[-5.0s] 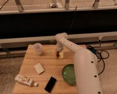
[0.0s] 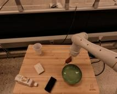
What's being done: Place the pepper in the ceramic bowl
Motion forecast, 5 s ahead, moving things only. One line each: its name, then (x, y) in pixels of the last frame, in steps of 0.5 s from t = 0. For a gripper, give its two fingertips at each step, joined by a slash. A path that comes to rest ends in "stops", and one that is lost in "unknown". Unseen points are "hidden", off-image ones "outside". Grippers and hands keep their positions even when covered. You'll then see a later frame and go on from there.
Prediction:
dark red pepper: (69, 60) (69, 61) (70, 62) (70, 63) (71, 64) (71, 64) (72, 65) (72, 66) (73, 67) (73, 68) (73, 68)
robot's right gripper: (71, 60)/(70, 59) (72, 62)/(72, 62) (73, 64)/(72, 64) (73, 66)/(72, 65) (73, 66)/(73, 66) (74, 67)/(73, 66) (74, 67)/(74, 67) (76, 69)/(72, 66) (76, 69)/(73, 66) (76, 70)/(73, 66) (76, 70)/(73, 66)

